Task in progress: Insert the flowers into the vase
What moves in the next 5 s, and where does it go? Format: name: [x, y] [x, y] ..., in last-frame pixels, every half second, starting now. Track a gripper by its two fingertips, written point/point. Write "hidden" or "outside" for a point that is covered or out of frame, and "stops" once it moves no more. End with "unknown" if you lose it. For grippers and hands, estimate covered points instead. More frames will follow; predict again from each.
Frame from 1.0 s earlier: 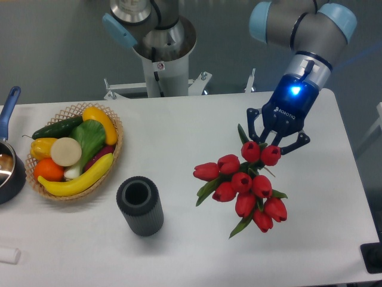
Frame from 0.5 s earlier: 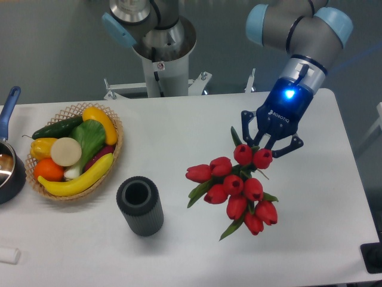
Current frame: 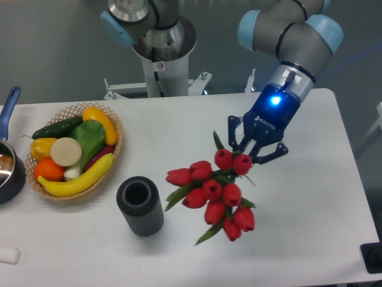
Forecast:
red tulip bouquet: [217, 189] [179, 167] [163, 136] [150, 124] [138, 138] [131, 153] [129, 165] [125, 178] [119, 187] [116, 191] [117, 194]
gripper: [239, 176]/[230, 171] [203, 167]/[194, 160] [181, 148]/[173, 140] [156, 136]/[149, 128] [145, 157]/[139, 148] [148, 168]/[142, 160] [144, 176]/[138, 168] [143, 183]/[138, 175] [136, 192]/[131, 184] [134, 194]/[129, 186] [136, 196]/[130, 187]

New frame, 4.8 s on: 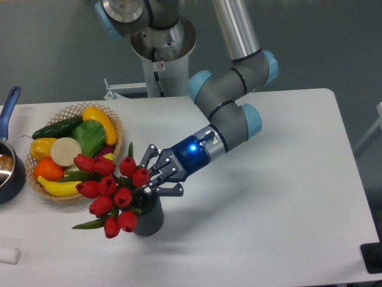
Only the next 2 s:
red tulip bouquet: [115, 193] [119, 196] [122, 198] stops
gripper: [135, 195]/[130, 187] [139, 198]/[131, 185] [153, 204]/[133, 174] [173, 192]/[150, 164] [235, 158]/[205, 140]

